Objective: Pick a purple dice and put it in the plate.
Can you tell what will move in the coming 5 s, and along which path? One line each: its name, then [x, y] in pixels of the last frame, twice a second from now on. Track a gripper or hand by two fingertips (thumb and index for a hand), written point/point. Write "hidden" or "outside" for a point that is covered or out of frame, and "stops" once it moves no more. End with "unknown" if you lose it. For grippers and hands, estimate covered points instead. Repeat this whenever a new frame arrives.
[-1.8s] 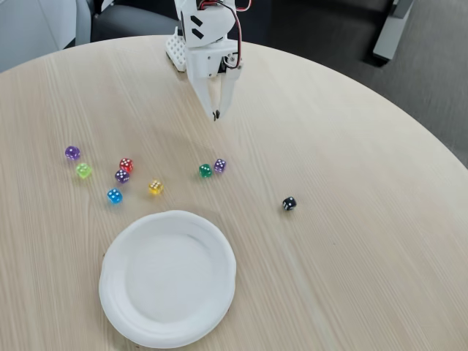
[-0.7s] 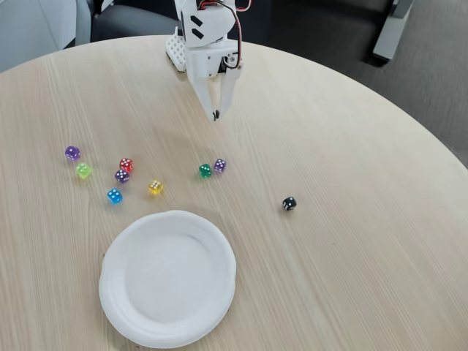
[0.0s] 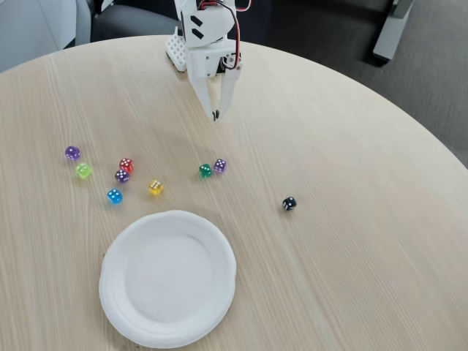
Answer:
translucent purple die: [220, 166] [220, 166] [220, 166] [220, 166] [220, 166] [220, 166] [217, 156] [214, 145] hidden hidden hidden
gripper: [213, 120]/[213, 120] [213, 118]/[213, 118] [225, 130]/[227, 130] [232, 164]/[232, 164] [226, 171]/[227, 172] [221, 163]/[240, 174] [217, 145]/[240, 162] [214, 133]/[235, 149] [221, 155]/[240, 170] [226, 164]/[245, 179] [226, 163]/[266, 190]

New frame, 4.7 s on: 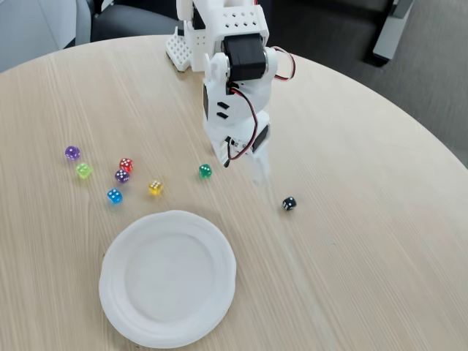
gripper: [226, 164]/[252, 183] [225, 163]/[267, 190] [222, 164]/[257, 194] [218, 145]/[251, 173] [215, 137]/[248, 162] [184, 137]/[217, 163] [186, 137]/[211, 163] [201, 146]/[224, 169] [209, 145]/[231, 165] [209, 145]/[229, 164] [207, 135]/[217, 144]

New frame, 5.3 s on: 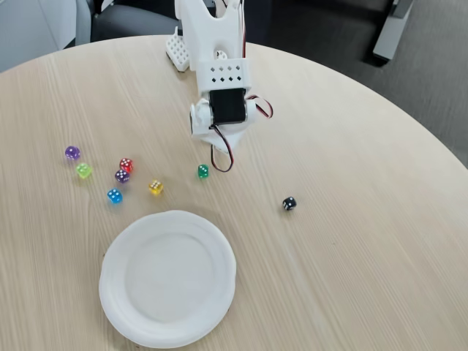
operator's hand: outside outside outside outside outside [466, 306]/[434, 296] [466, 310]/[435, 303] [464, 306]/[432, 299] [464, 303]/[436, 296] [463, 319]/[430, 305] [452, 345]/[414, 328]
gripper: [205, 121]/[213, 128] [204, 119]/[214, 128] [205, 120]/[206, 121] [211, 150]/[216, 154] [215, 172]/[245, 195] [110, 169]/[130, 197] [90, 161]/[103, 188] [93, 164]/[103, 189] [99, 168]/[109, 192] [106, 167]/[116, 191] [109, 165]/[117, 190]

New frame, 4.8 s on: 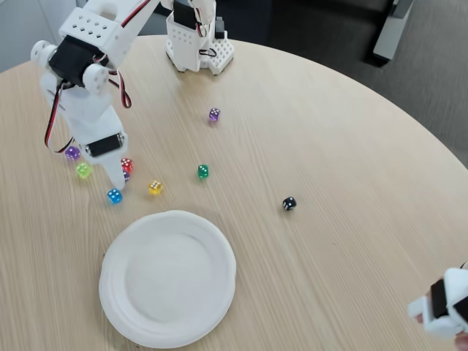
dark purple die: [122, 176] [122, 176] [122, 176] [122, 176] [122, 176] [114, 173] [104, 173] [98, 174] [94, 176] [90, 178] [87, 176]
red die: [127, 165] hidden hidden [121, 165] [120, 165] hidden [114, 159] [115, 157] [116, 154] [118, 151] [118, 151]
yellow die: [156, 188] [156, 188] [156, 188] [171, 176] [179, 179] stops
operator's hand: [459, 342]/[420, 319] [442, 348]/[405, 341] [459, 347]/[418, 332] [461, 350]/[428, 344] [467, 345]/[439, 333] outside [467, 342]/[442, 331] [466, 335]/[440, 319] [466, 326]/[436, 305] [465, 318]/[433, 290] [465, 312]/[435, 284]
gripper: [108, 165]/[117, 190] [117, 169]/[126, 193] [129, 173]/[140, 196] [140, 161]/[151, 182] [136, 158]/[145, 178] [122, 152]/[129, 172] [110, 145]/[116, 166] [116, 142]/[117, 160] [121, 135]/[124, 156] [105, 153]/[107, 175] [93, 164]/[97, 189]

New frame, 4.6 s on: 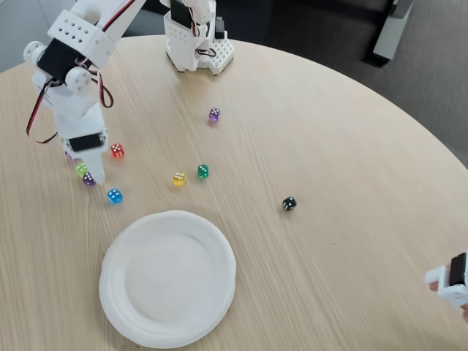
dark purple die: [89, 178] [87, 176] [84, 173] [83, 170] [82, 168] [81, 166] [82, 165] [83, 165] [83, 165] [86, 166] [101, 163]
lime green die: [83, 170] [80, 168] [77, 167] [75, 164] [74, 162] [73, 159] [73, 159] [73, 159] hidden hidden hidden
operator's hand: [465, 316]/[432, 287] [465, 312]/[436, 283] [464, 307]/[439, 279] [465, 305]/[444, 279] [466, 304]/[448, 280] [467, 304]/[453, 281] [466, 316]/[443, 289] [462, 325]/[435, 295] [455, 332]/[426, 300] [457, 327]/[433, 296] outside
gripper: [102, 155]/[105, 179] [90, 166]/[93, 191] [88, 167]/[91, 185] [88, 167]/[89, 180] [89, 167]/[87, 183] [77, 157]/[70, 171] [74, 155]/[69, 171] [75, 156]/[71, 173] [83, 162]/[80, 179] [84, 163]/[82, 176] [85, 163]/[84, 168]

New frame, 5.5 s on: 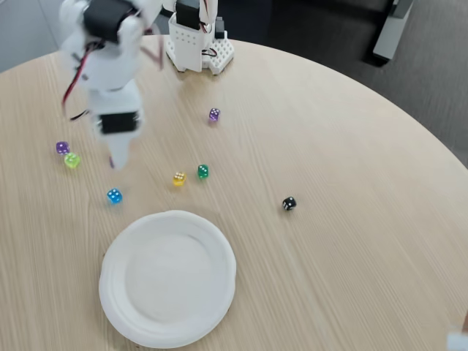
dark purple die: [116, 161] [146, 161] [161, 172] [158, 180] [156, 189] [154, 203] [152, 217] [153, 232] [162, 243] stops
operator's hand: outside [467, 347]/[448, 336] outside outside [435, 333]/[400, 323] [425, 320]/[387, 313] [414, 307]/[374, 302] [406, 296]/[364, 294] outside outside outside
gripper: [118, 161]/[118, 166] [149, 163]/[152, 166] [161, 175]/[165, 178] [160, 160]/[164, 162] [156, 189]/[160, 192] [155, 210]/[158, 214] [158, 208]/[161, 212] [146, 231]/[161, 237] [151, 192]/[151, 192] [180, 123]/[180, 123] [185, 122]/[185, 122]

